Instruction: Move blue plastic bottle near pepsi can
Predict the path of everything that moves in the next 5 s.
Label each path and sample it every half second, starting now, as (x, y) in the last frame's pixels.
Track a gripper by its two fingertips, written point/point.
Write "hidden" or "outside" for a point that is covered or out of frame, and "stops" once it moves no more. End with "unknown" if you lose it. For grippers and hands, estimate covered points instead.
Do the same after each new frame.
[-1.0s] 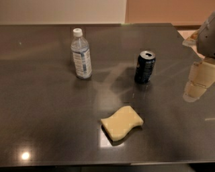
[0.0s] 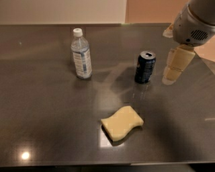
robot gripper: (167, 82)/(165, 34) (157, 74)/(156, 29) (147, 67)/(146, 27) (134, 64)/(137, 28) (122, 62)/(128, 30) (115, 61)/(123, 30) (109, 59)/(118, 31) (102, 60)/(111, 31) (92, 61)/(100, 32) (85, 61)/(93, 32) (82, 60)/(89, 31)

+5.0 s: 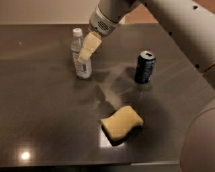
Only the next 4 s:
clear plastic water bottle: (82, 55) (81, 55) (82, 55) (88, 51) (104, 50) (117, 52) (124, 54) (129, 56) (129, 56)
robot gripper: (82, 60)/(89, 31) (76, 57)/(83, 36) (77, 53)/(82, 38) (84, 50)/(89, 35) (100, 47)/(105, 33) (115, 48)/(120, 34) (124, 50)/(128, 37) (129, 52)/(134, 39) (130, 54)/(135, 40)

